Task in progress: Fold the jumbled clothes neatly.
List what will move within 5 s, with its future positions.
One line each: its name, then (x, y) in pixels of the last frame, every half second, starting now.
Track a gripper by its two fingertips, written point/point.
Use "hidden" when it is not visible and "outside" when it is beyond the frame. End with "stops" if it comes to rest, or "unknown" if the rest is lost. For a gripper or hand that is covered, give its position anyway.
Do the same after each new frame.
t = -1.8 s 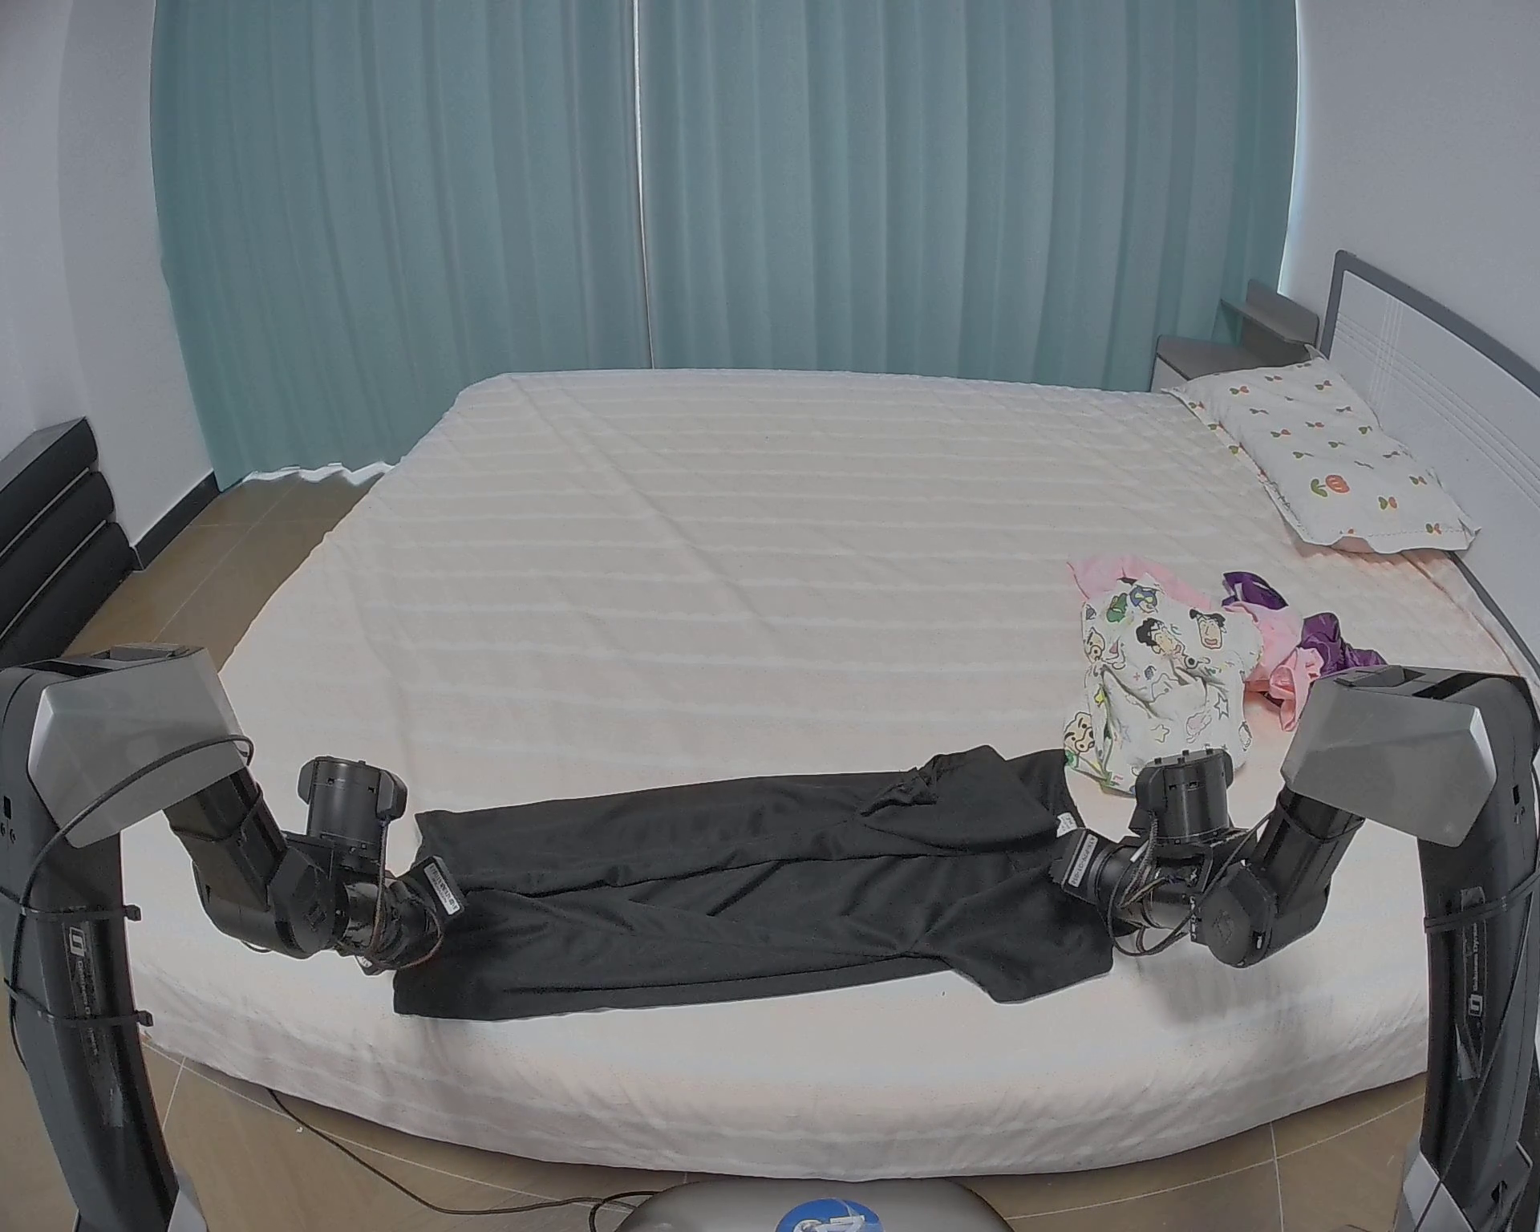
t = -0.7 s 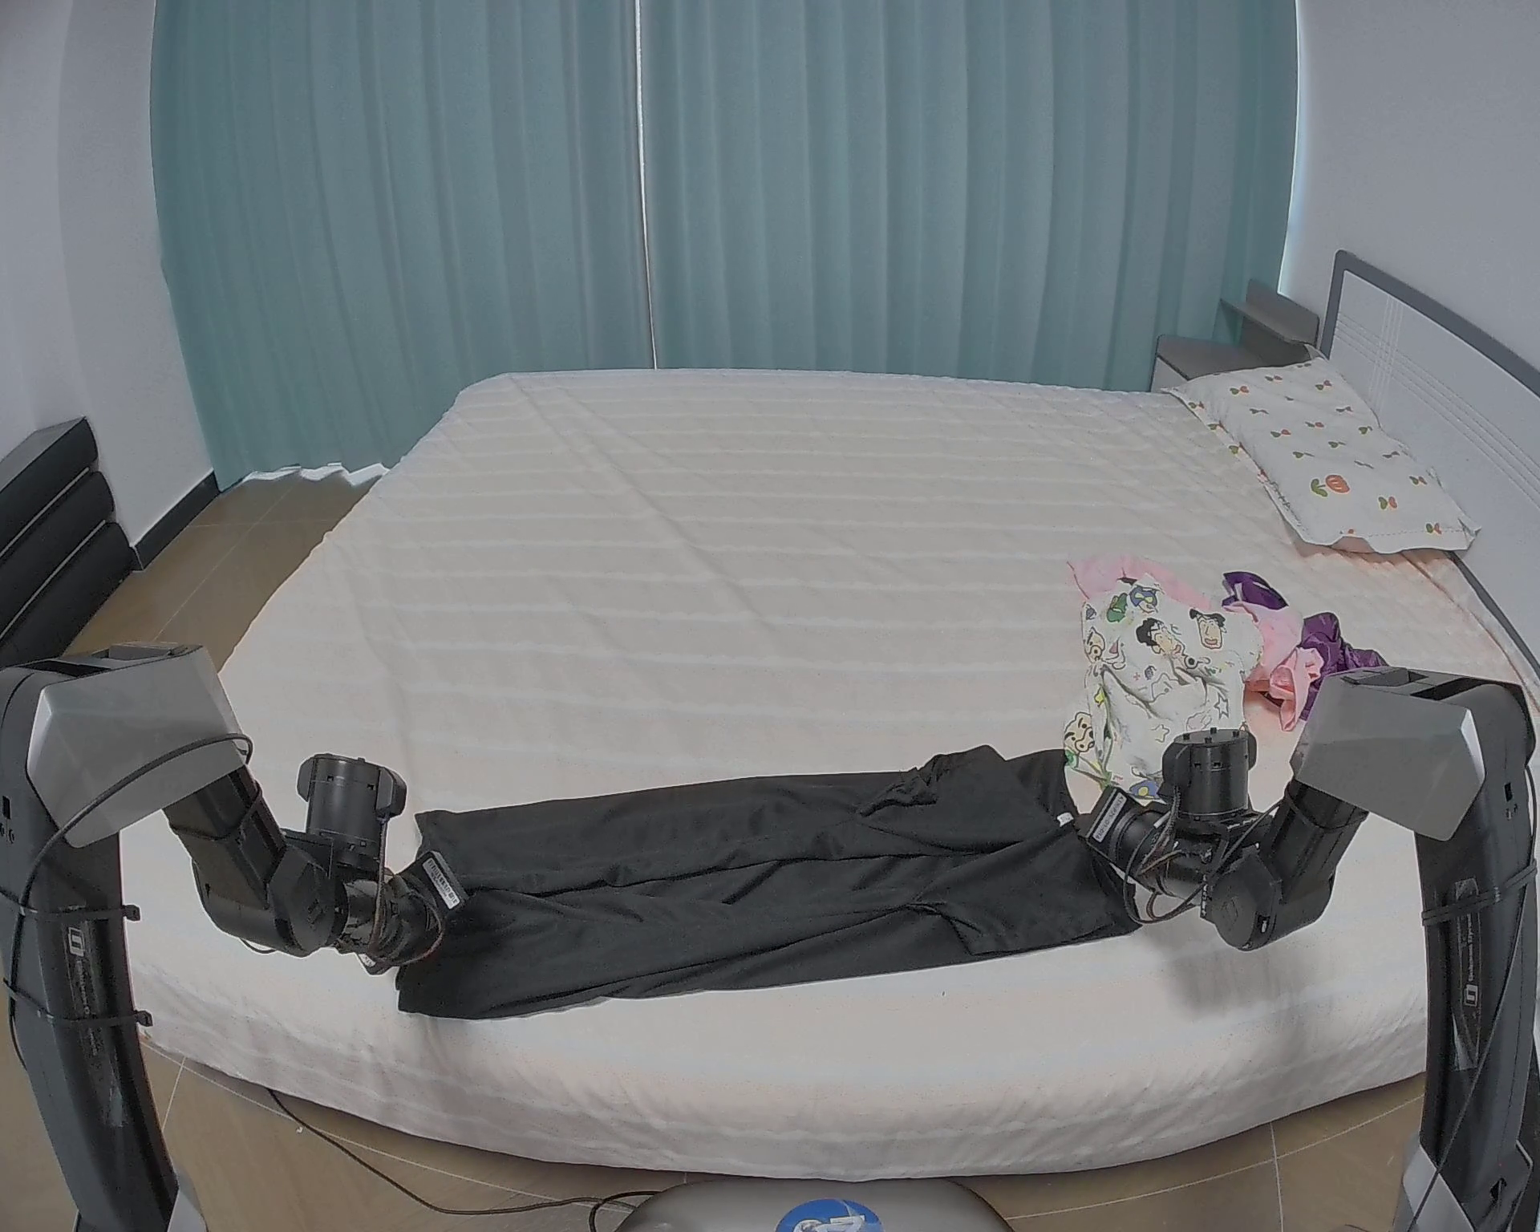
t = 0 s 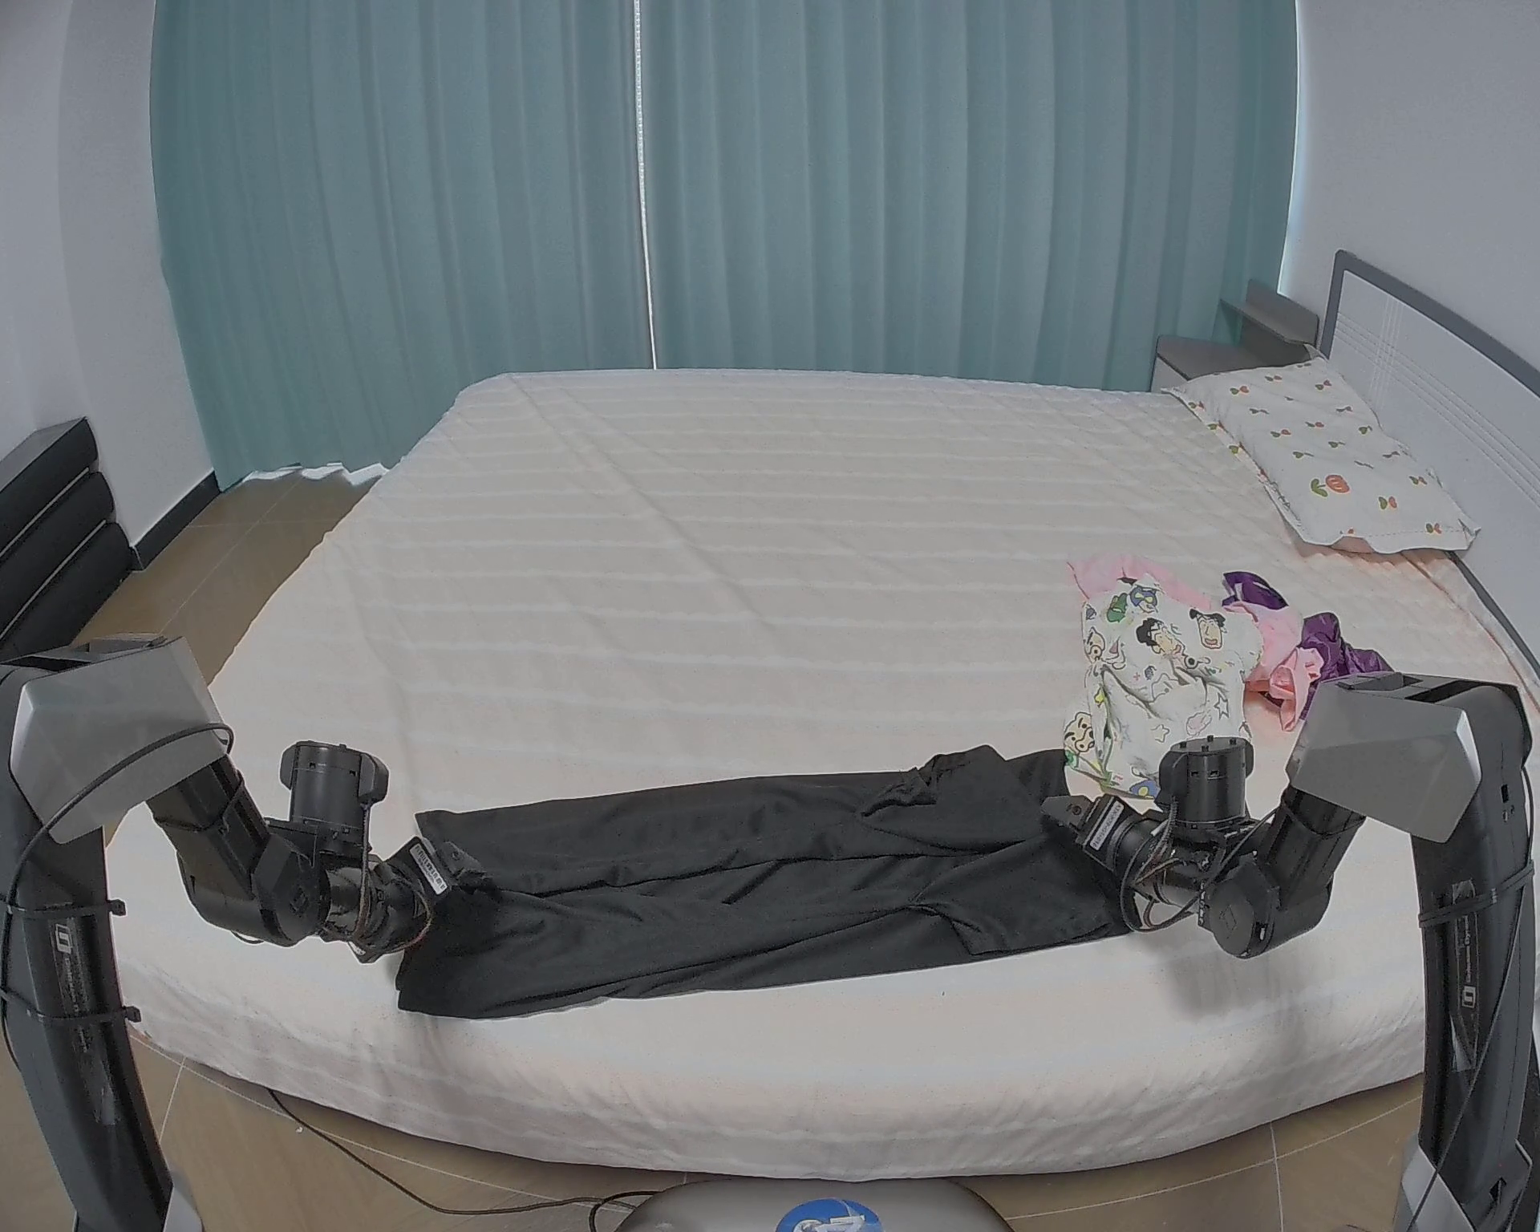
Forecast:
black T-shirt: (765, 883) (765, 883) (765, 883) (765, 883) (764, 883) (762, 883) (760, 883) (760, 883) (760, 883) (760, 903) (760, 918)
robot's left gripper: (407, 931)/(480, 871) (443, 904)/(452, 898) (427, 905)/(431, 902) (428, 912)/(432, 909) (422, 891)/(426, 888) (404, 893)/(407, 889) (400, 914)/(426, 892) (384, 924)/(449, 858) (388, 903)/(442, 826) stops
robot's right gripper: (1050, 799)/(1114, 848) (1045, 800)/(1110, 849) (1045, 808)/(1109, 856) (1035, 810)/(1085, 844) (1069, 784)/(1072, 787) (1076, 793)/(1079, 796) (1054, 809)/(1077, 824) (1058, 753)/(1118, 800) (986, 737)/(1054, 785) (874, 727)/(945, 783) (880, 765)/(953, 819)

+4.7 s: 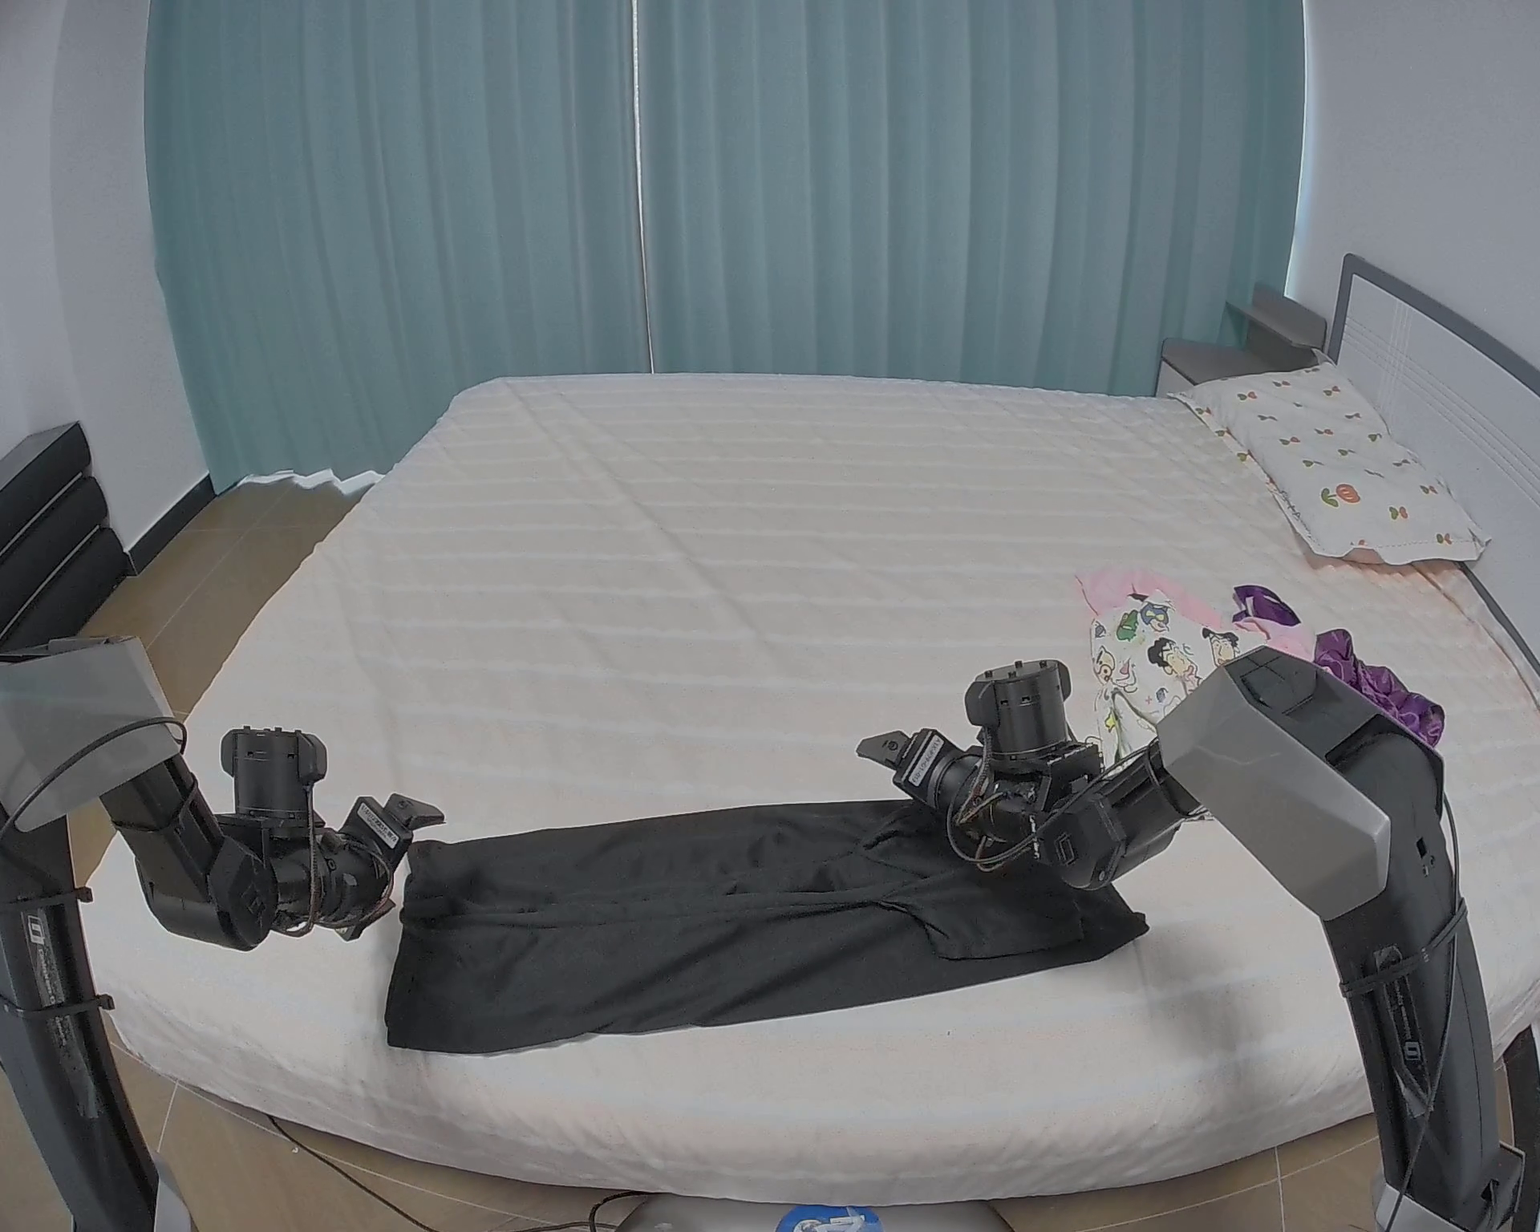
black T-shirt: (760, 917) (760, 919) (760, 922) (760, 924) (760, 924) (760, 924) (760, 924) (760, 924) (754, 925) (745, 926) (724, 930)
robot's left gripper: (392, 899)/(439, 816) (392, 899)/(440, 817) (392, 899)/(440, 817) (393, 899)/(440, 817) (392, 897)/(440, 815) (391, 914)/(454, 848) (392, 914)/(478, 886) (405, 921)/(494, 900) (444, 929)/(454, 926) (409, 915)/(415, 913) (373, 906)/(379, 904)
robot's right gripper: (867, 743)/(938, 797) (887, 772)/(961, 826) (861, 770)/(936, 824) (840, 723)/(907, 782) (880, 724)/(952, 780) (974, 809)/(1050, 861) (1023, 812)/(1093, 867) (1019, 824)/(1089, 877) stops

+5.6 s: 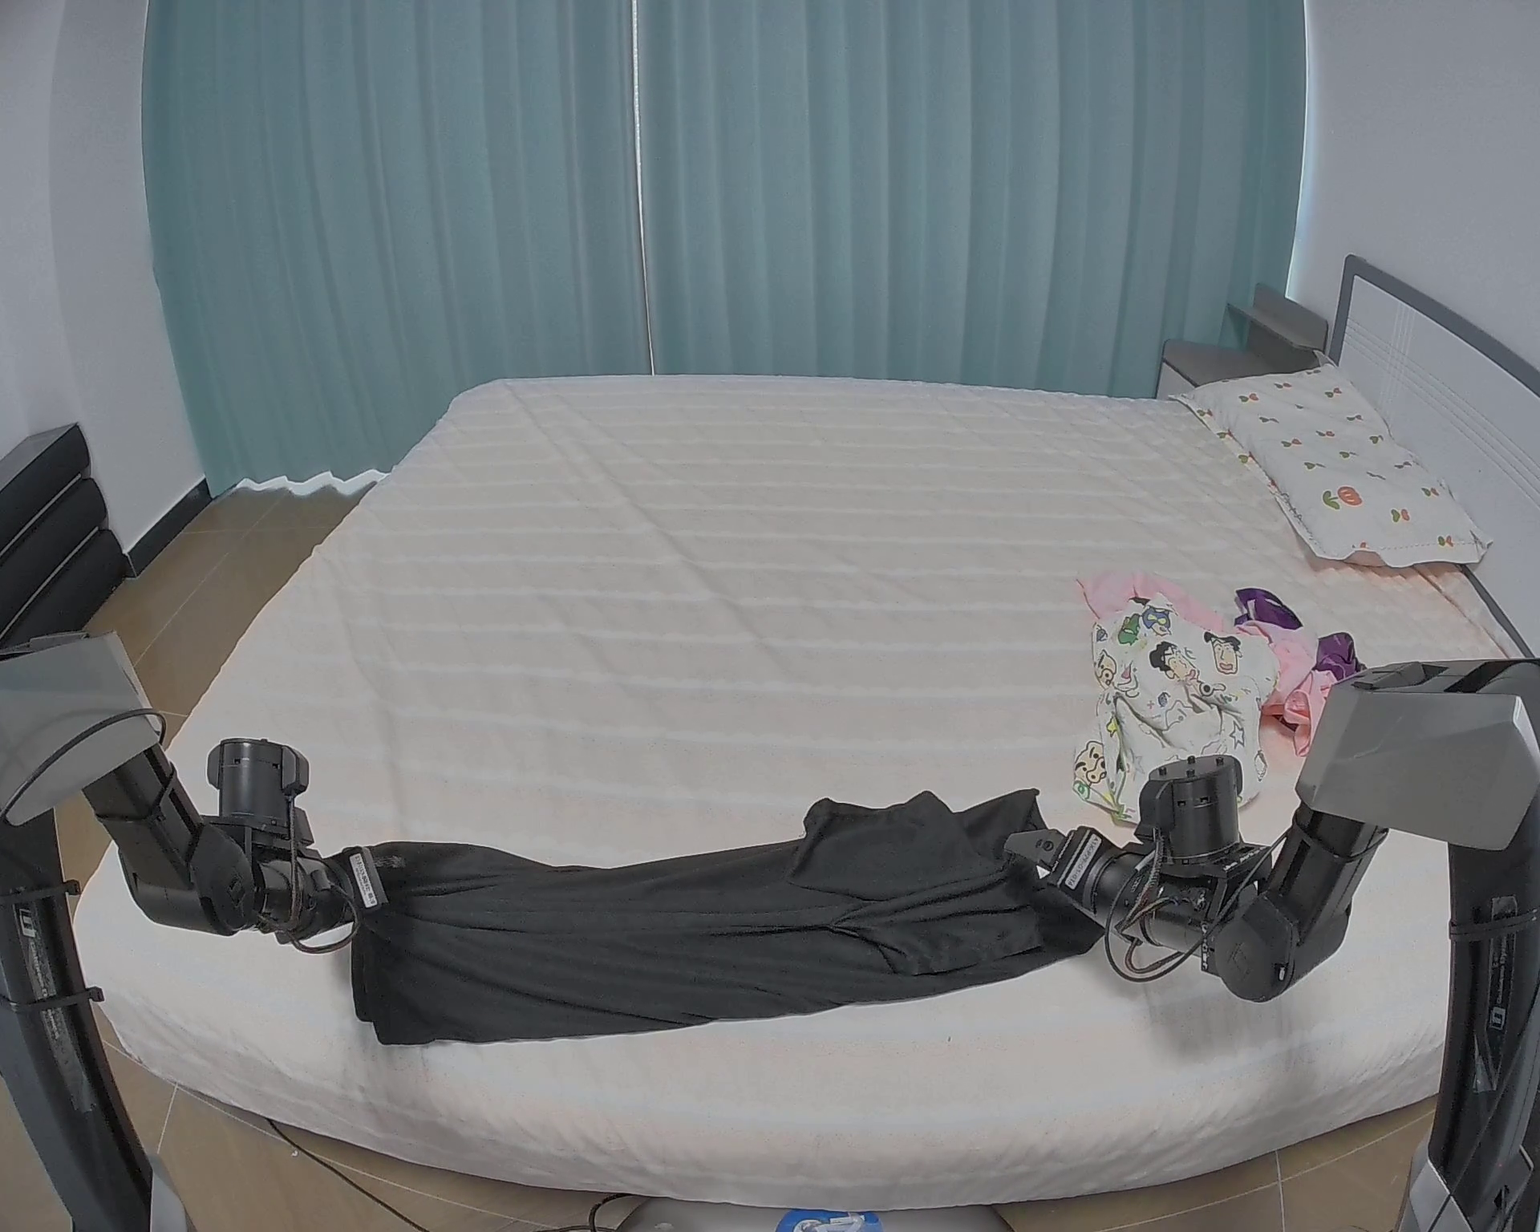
black T-shirt: (715, 929) (713, 903) (711, 892) (695, 886) (649, 880) (622, 878) (595, 876) (590, 875) (590, 868) (607, 845) (670, 848)
robot's left gripper: (364, 899)/(370, 897) (360, 880)/(366, 878) (375, 867)/(381, 863) (423, 847)/(430, 844) (530, 807)/(537, 803) (645, 783)/(652, 779) (688, 807)/(712, 796) (638, 804)/(727, 733) (522, 822)/(594, 733) (469, 835)/(525, 735) (451, 841)/(490, 736)
robot's right gripper: (1015, 836)/(1085, 888) (1017, 825)/(1086, 878) (1021, 811)/(1089, 865) (1023, 808)/(1091, 863) (1023, 806)/(1091, 861) (1023, 808)/(1090, 863) (1019, 811)/(1088, 865) stops

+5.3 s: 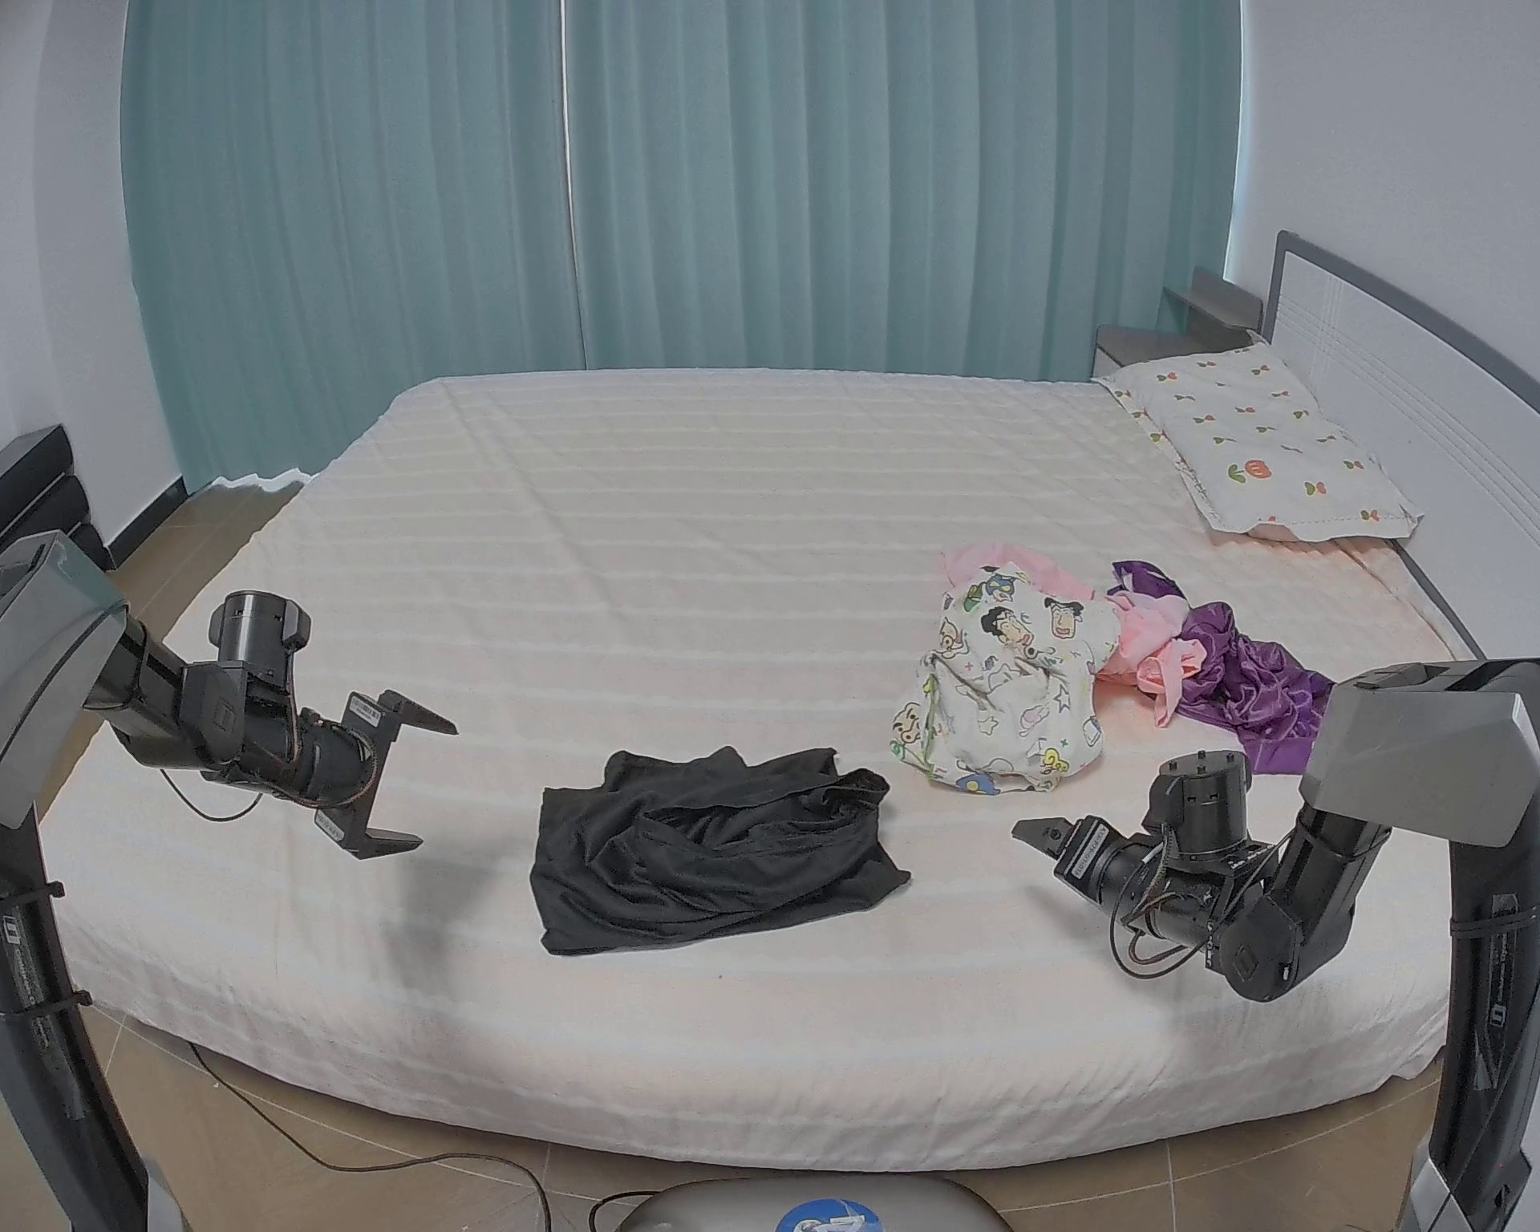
black T-shirt: (707, 849) (789, 859) (834, 861) (863, 876) (873, 897) stops
robot's right gripper: (1025, 819)/(1093, 873) (1042, 801)/(1107, 857) (1042, 800)/(1108, 857) (1038, 791)/(1104, 848) (908, 839)/(1001, 863) (801, 866)/(900, 864) (870, 846)/(878, 846) (969, 791)/(973, 793) (815, 823)/(907, 835) (823, 859)/(856, 860) (928, 796)/(933, 797)

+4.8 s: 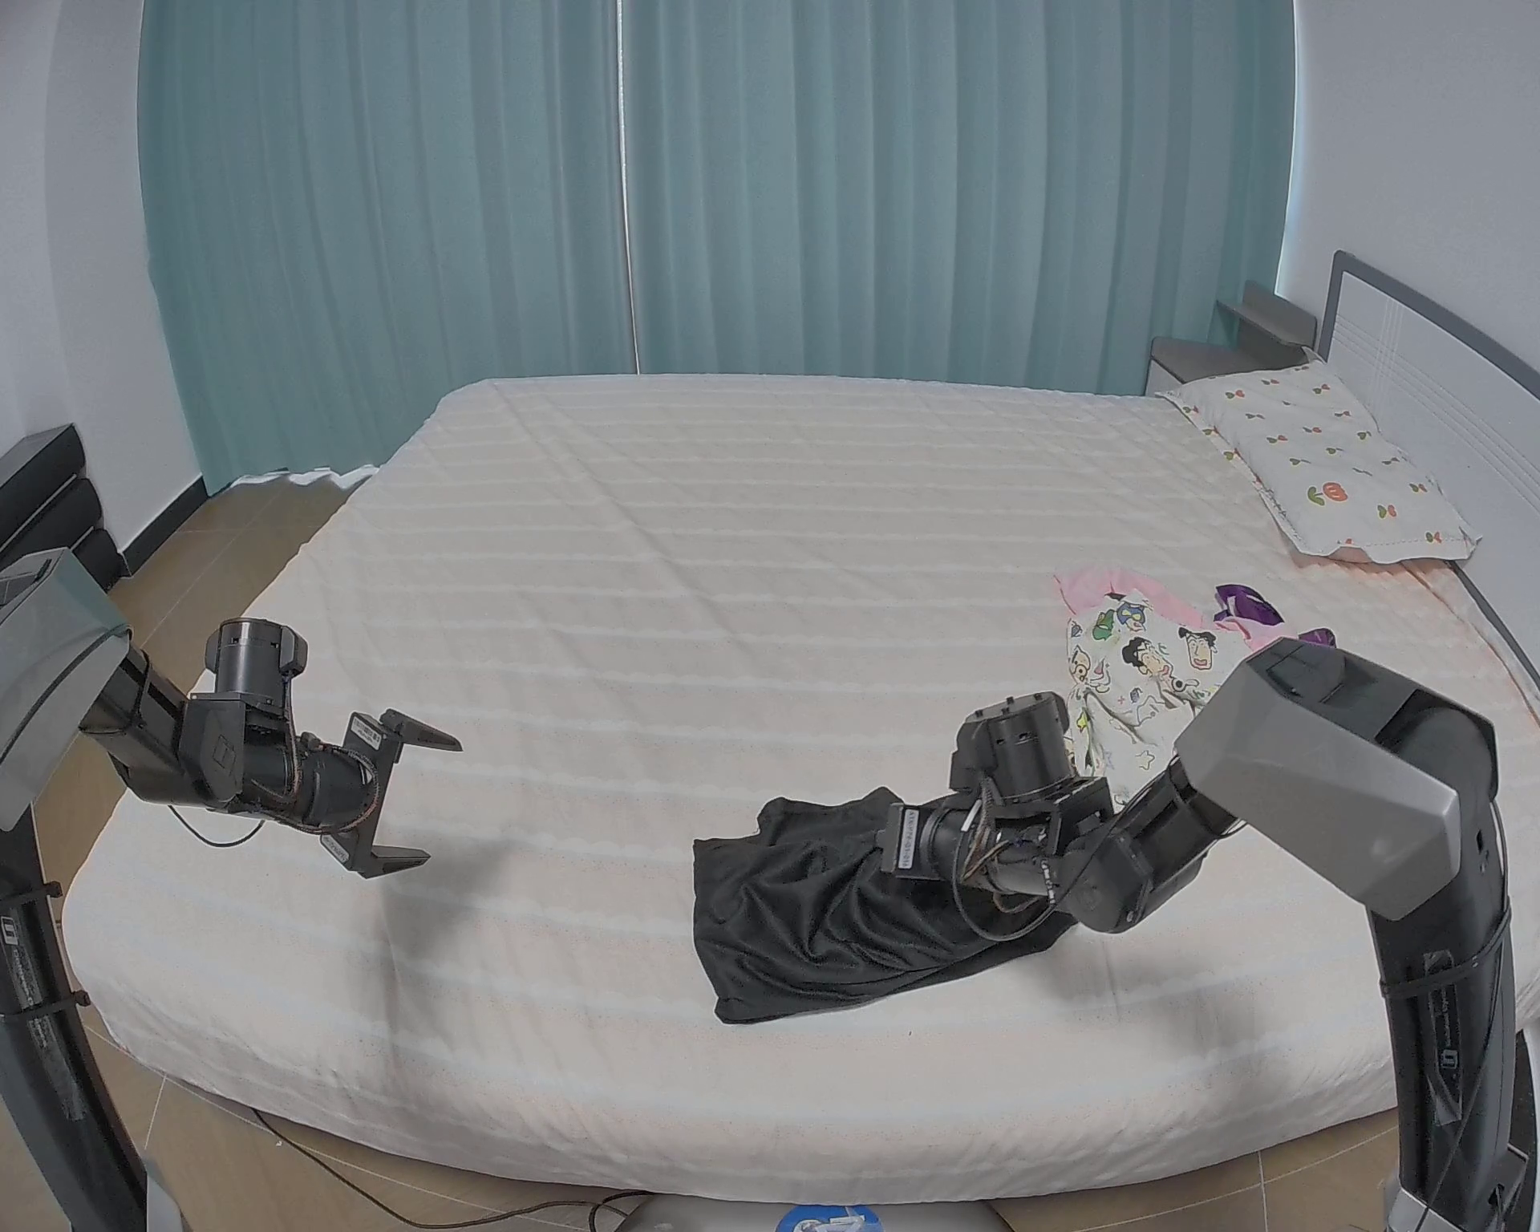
robot's right gripper: (894, 823)/(900, 824) (961, 776)/(966, 777) (1011, 745)/(1016, 747) (1005, 726)/(1018, 730) (985, 763)/(1057, 792) (991, 846)/(1060, 851) (1012, 875)/(1027, 874) (1040, 873)/(1044, 873) (1074, 871)/(1082, 871) (1031, 845)/(1099, 857) (956, 803)/(1028, 837)

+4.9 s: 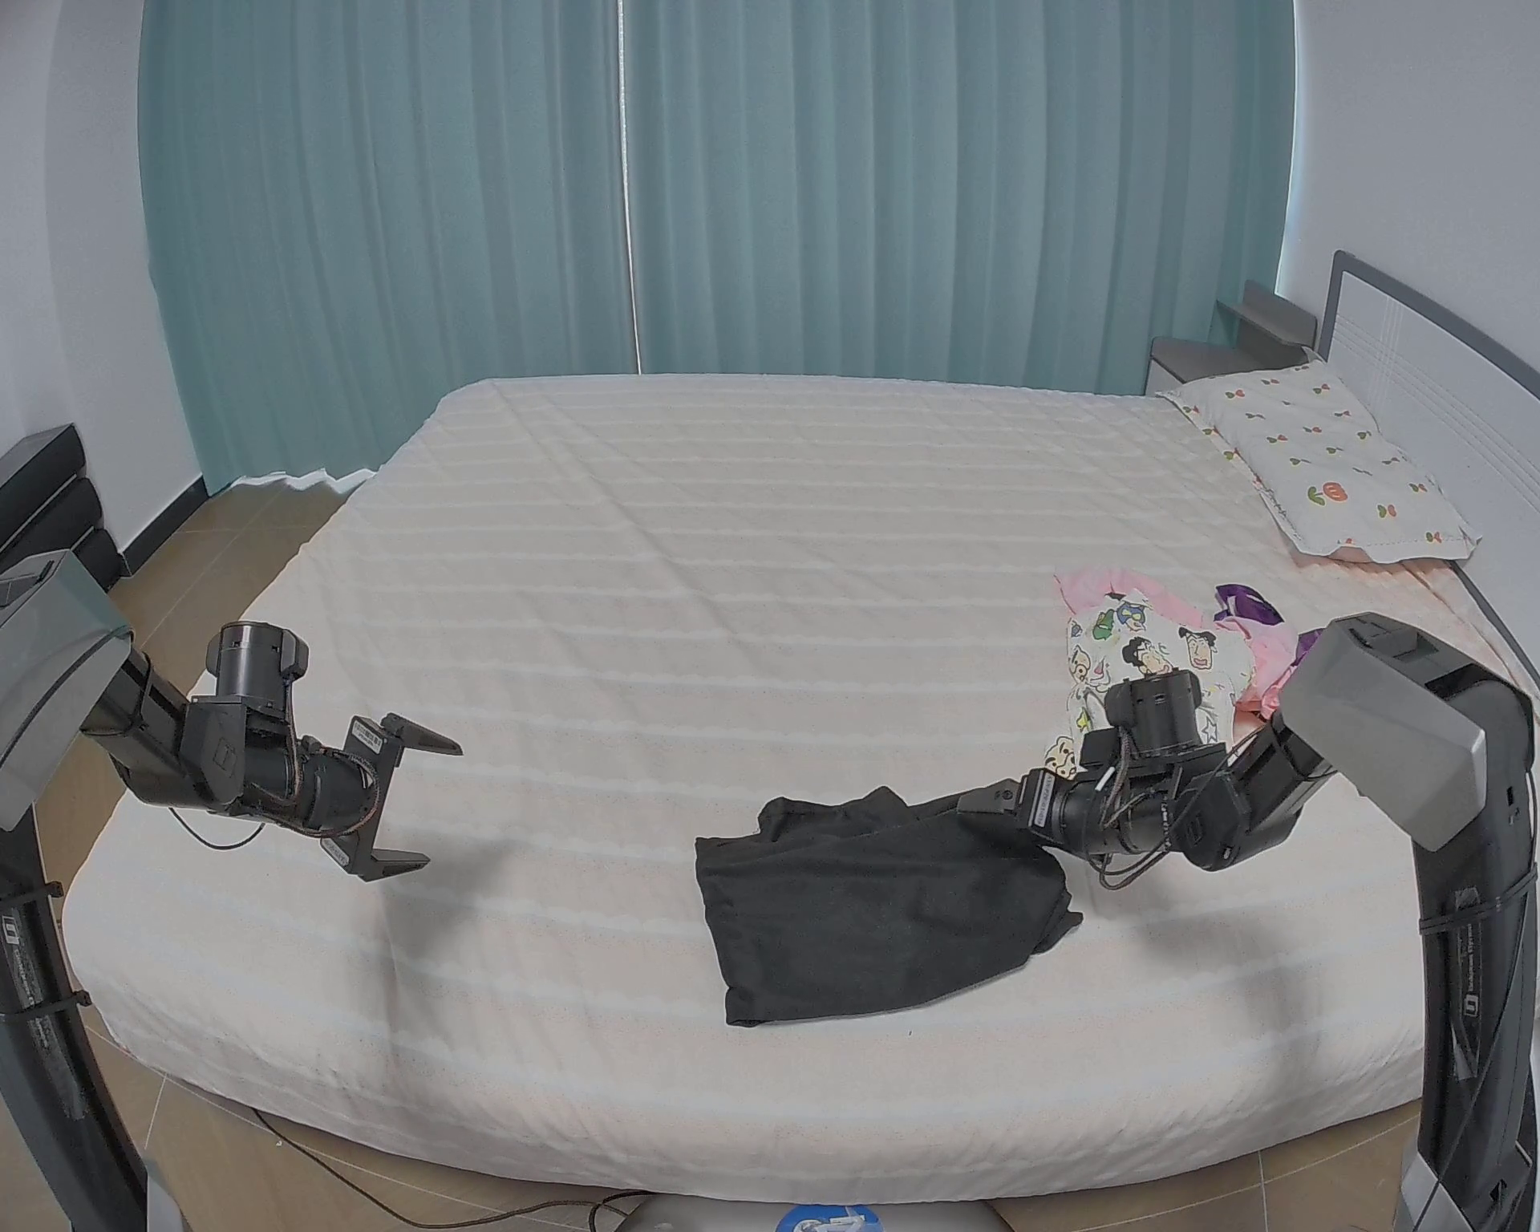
black T-shirt: (881, 905) (881, 905) (881, 903) (882, 902) (883, 900) (885, 901) (888, 902) (888, 902) (889, 907) (892, 931) (893, 941)
robot's right gripper: (962, 799)/(1034, 831) (988, 808)/(995, 812) (1002, 765)/(1007, 768) (976, 754)/(1044, 801) (1013, 845)/(1082, 869) (1060, 879)/(1064, 881) (1064, 891)/(1097, 900) (1034, 842)/(1106, 861) (1012, 829)/(1081, 860) (1005, 840)/(1075, 868) (976, 878)/(1046, 894)

